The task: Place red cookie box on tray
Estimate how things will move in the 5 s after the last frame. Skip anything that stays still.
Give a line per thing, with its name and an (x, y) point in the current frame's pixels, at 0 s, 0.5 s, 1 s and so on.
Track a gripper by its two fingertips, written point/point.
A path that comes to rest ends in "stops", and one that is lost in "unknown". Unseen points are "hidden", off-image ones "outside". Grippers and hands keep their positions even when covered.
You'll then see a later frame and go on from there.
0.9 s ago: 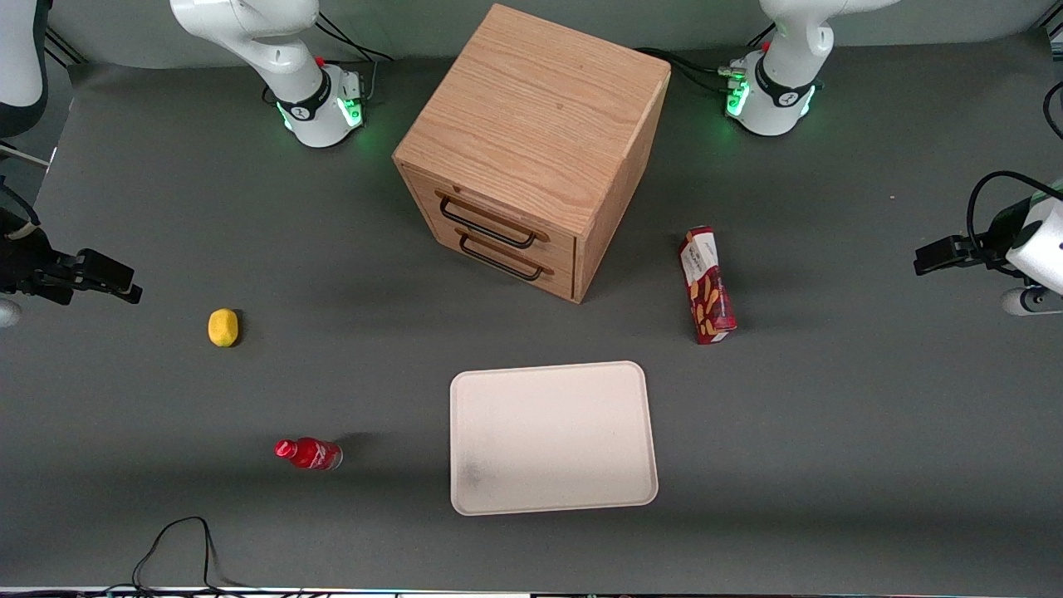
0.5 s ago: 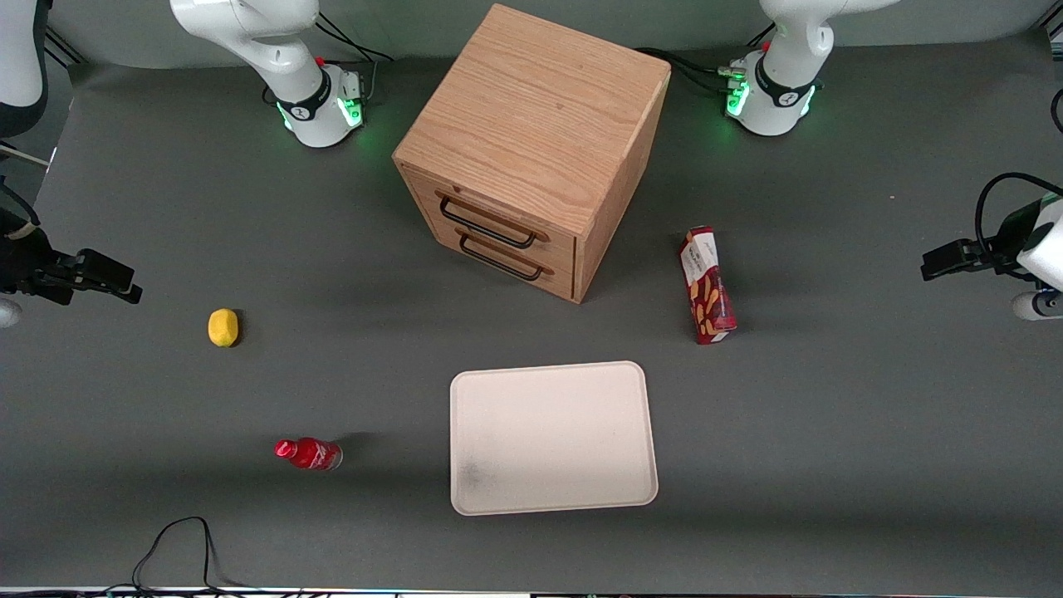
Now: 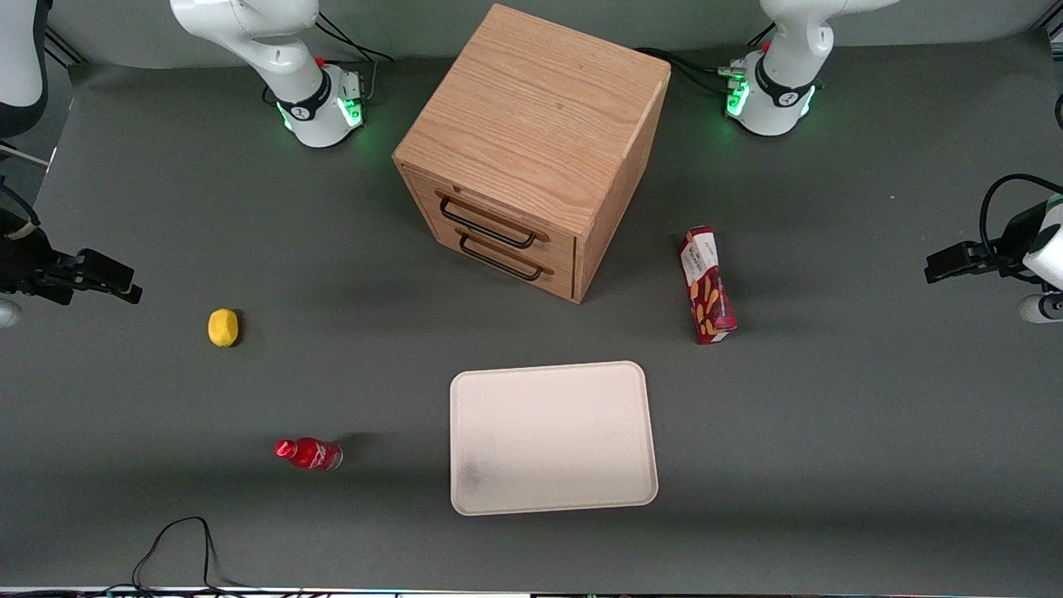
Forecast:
red cookie box: (708, 286) (708, 286) (708, 286) (708, 286) (708, 286) (708, 286) (708, 286) (708, 286) (712, 284) (770, 258) (828, 232)
gripper: (930, 277)/(997, 271) (929, 276)/(998, 272) (874, 260)/(939, 262) (799, 229)/(864, 223) (743, 263)/(800, 258) (722, 290)/(771, 284) (708, 284)/(753, 279) (696, 290)/(738, 284) (694, 288)/(713, 285) (707, 287)/(709, 287) (785, 244)/(787, 244)

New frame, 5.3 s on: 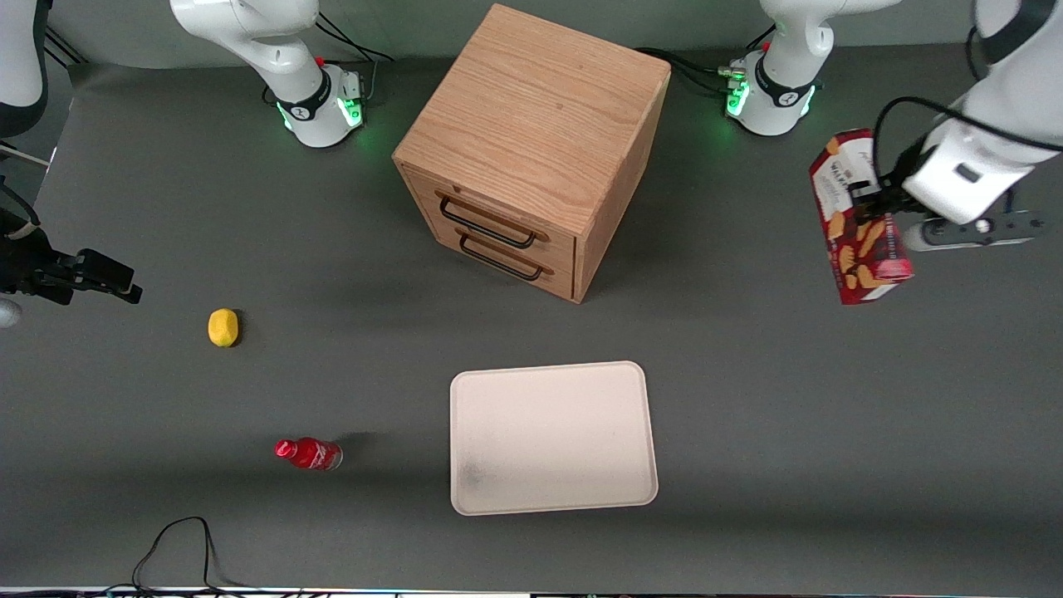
red cookie box: (860, 218) (793, 281) (726, 344) (669, 397) (644, 411) (632, 418) stops
gripper: (858, 220)/(861, 220) (875, 252)/(877, 252) (774, 347)/(776, 347) (671, 405)/(674, 405) (640, 422)/(642, 422) (634, 422)/(636, 421) (625, 423)/(643, 421) (645, 421)/(695, 416) (713, 333)/(771, 331) (829, 249)/(893, 247) (909, 216)/(979, 213)

